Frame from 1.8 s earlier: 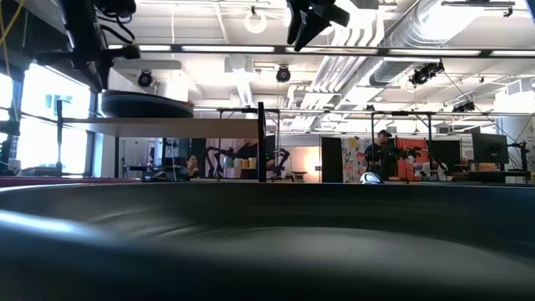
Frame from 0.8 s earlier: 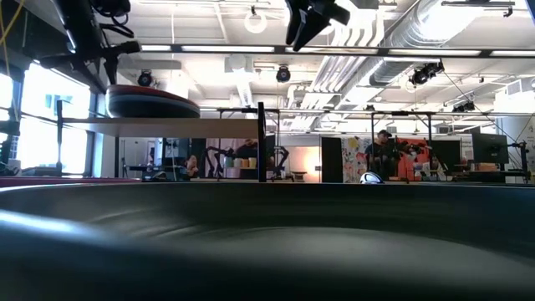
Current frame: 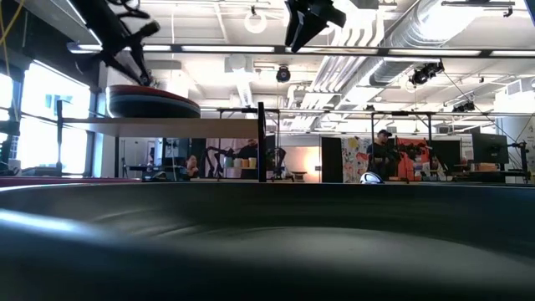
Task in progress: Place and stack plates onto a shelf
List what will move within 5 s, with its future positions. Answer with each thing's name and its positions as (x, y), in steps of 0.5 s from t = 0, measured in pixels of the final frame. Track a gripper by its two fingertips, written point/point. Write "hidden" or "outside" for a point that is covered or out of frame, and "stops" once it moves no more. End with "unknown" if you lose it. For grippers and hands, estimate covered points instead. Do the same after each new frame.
robot's left gripper: (144, 82)/(149, 79) (139, 103)/(145, 101) (136, 108)/(142, 107) (141, 107)/(147, 105) (197, 66)/(201, 62) (217, 90)/(221, 86) (208, 104)/(213, 101) (204, 106)/(209, 104) (195, 109)/(200, 107) (173, 100)/(179, 98) (148, 100)/(150, 100)

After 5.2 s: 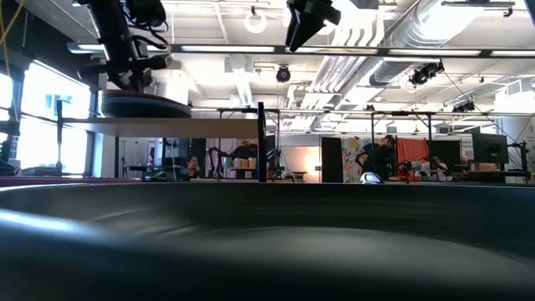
teal plate: (146, 104) (145, 104) (136, 104) stops
gray plate: (146, 110) (145, 110) (136, 110) stops
robot's left gripper: (141, 103)/(142, 103) (124, 107)/(124, 107) (113, 107)/(113, 107) (134, 87)/(134, 87) (155, 56)/(155, 56) (151, 31)/(151, 31) (126, 5)/(126, 5) outside stops
robot's right gripper: (290, 50)/(286, 45) (290, 50)/(286, 45) (290, 50)/(287, 45) (289, 50)/(287, 45) (295, 46)/(297, 52) (297, 37)/(304, 49) (315, 83)/(324, 93) (339, 146)/(349, 148) (315, 145)/(328, 149) (315, 187)/(324, 187) (312, 202)/(320, 200)

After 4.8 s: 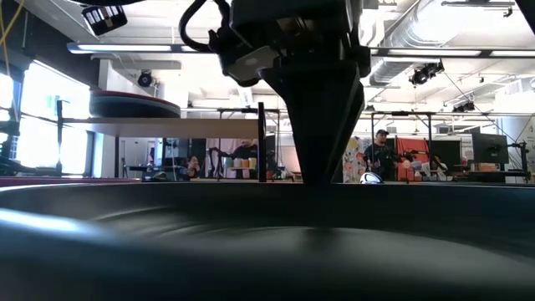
dark green plate: (280, 247) (280, 247) (286, 239) (289, 201) (276, 122) (262, 86) (235, 66) (225, 72) (220, 85) (217, 94) (215, 101)
robot's left gripper: (117, 2)/(117, 2) (117, 2)/(117, 2) (117, 2)/(117, 2) (121, 12)/(121, 12) (123, 36)/(123, 36) (142, 48)/(142, 48) (152, 54)/(152, 54) stops
robot's right gripper: (313, 187)/(322, 187) (317, 211)/(325, 207) (332, 202)/(332, 202) (326, 139)/(326, 139) (315, 88)/(315, 88) (298, 67)/(298, 67) (270, 65)/(270, 65) (258, 53)/(258, 53) (252, 72)/(252, 72) (249, 90)/(249, 90) (248, 102)/(248, 102)

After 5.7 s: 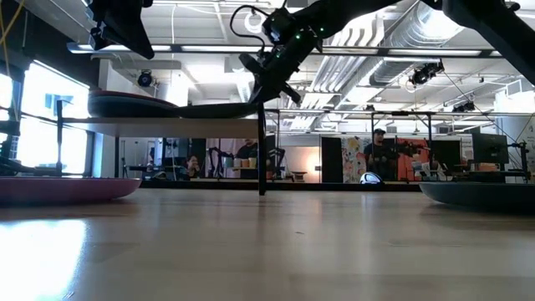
robot's left gripper: (153, 58)/(153, 58) (152, 57)/(152, 57) (152, 57)/(152, 57) (152, 57)/(152, 57) (150, 56)/(150, 56) (140, 51)/(140, 51) stops
robot's right gripper: (248, 104)/(248, 104) (246, 102)/(246, 102) (246, 103)/(246, 103) (249, 105)/(249, 105) (245, 101)/(250, 104) (222, 80)/(228, 86) (219, 37)/(224, 43) (230, 71)/(234, 75) (226, 96)/(231, 101) (225, 108)/(231, 112) (216, 113)/(222, 117)

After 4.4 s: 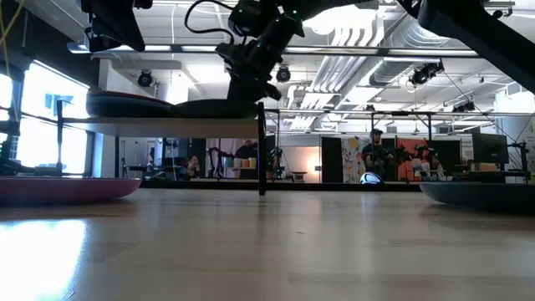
pink plate: (52, 190) (52, 190) (52, 190) (52, 190) (52, 190) (52, 190) (52, 190) (52, 190) (52, 190) (52, 190) (43, 179)
robot's left gripper: (143, 50)/(143, 50) (143, 50)/(143, 50) (143, 50)/(143, 50) (141, 53)/(141, 53) (112, 70)/(112, 70) (88, 110)/(88, 110) (81, 145)/(82, 144) (101, 156)/(108, 155) (84, 189)/(92, 193) (85, 193)/(87, 194) (57, 180)/(57, 180)
robot's right gripper: (226, 109)/(232, 112) (219, 114)/(225, 118) (212, 102)/(218, 106) (214, 65)/(219, 71) outside/(238, 6) outside outside outside/(258, 3) stops

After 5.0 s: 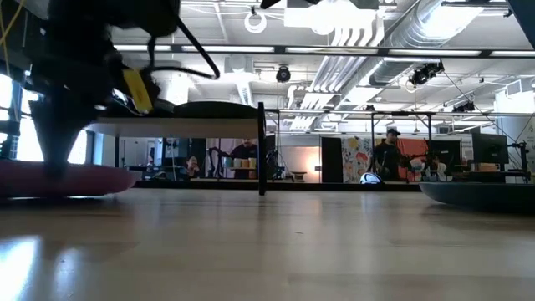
pink plate: (43, 179) (42, 149) (70, 120) (124, 81) (151, 63) (166, 56) (175, 60) (187, 76) (206, 89) (218, 91) (219, 94)
robot's left gripper: (57, 180)/(57, 180) outside outside (48, 64)/(48, 64) (82, 61)/(82, 61) (110, 57)/(110, 57) (121, 63)/(121, 63) (143, 77)/(143, 77) (183, 92)/(183, 93) (198, 83)/(198, 83) (196, 94)/(196, 94)
robot's right gripper: outside/(261, 5) outside/(261, 6) (241, 13)/(255, 28) (217, 33)/(233, 47) (212, 49)/(229, 61) (224, 59)/(240, 70) (219, 55)/(234, 65) (237, 49)/(249, 58) (250, 48)/(260, 56) (255, 54)/(265, 61) (257, 56)/(266, 62)

